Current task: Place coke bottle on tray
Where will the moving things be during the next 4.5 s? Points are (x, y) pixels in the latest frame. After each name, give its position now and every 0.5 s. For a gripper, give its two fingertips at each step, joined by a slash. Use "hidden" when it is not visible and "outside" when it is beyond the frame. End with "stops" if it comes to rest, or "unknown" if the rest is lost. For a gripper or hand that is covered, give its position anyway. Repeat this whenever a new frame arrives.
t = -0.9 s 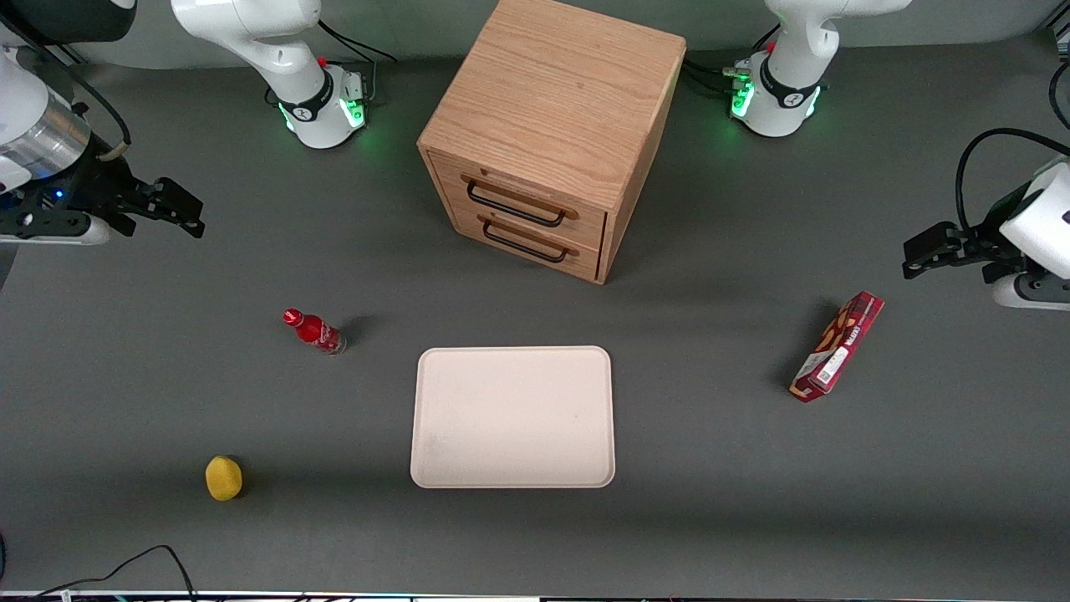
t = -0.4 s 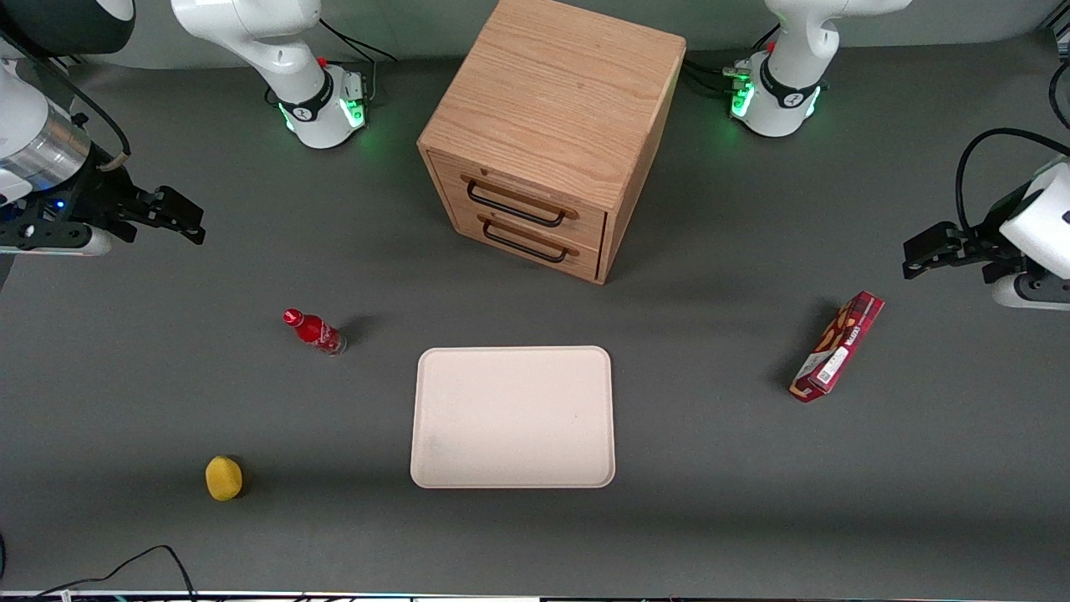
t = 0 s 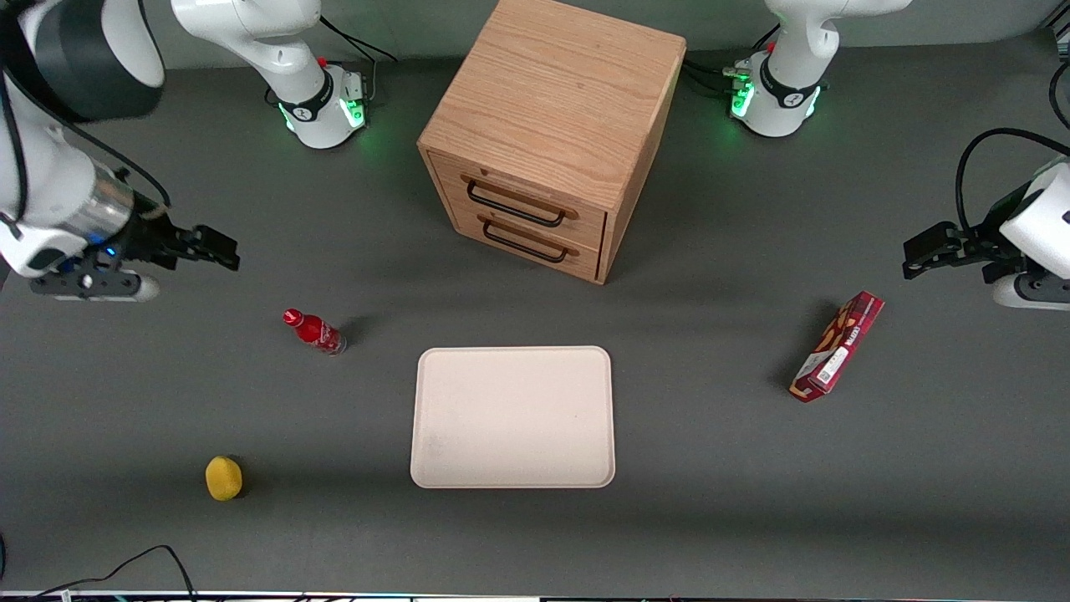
red coke bottle: (316, 333) (316, 333) (316, 333) (316, 333) (291, 305) (242, 274) (283, 351) (400, 428) (430, 448) (431, 450)
gripper: (179, 265)/(236, 265) (242, 308)/(291, 308) (265, 315)/(310, 313) (282, 320)/(304, 319) (285, 318)/(301, 317) (200, 256)/(220, 254) (211, 334)/(231, 334) (386, 424)/(404, 426) (410, 437)/(427, 439) (377, 430)/(423, 436)

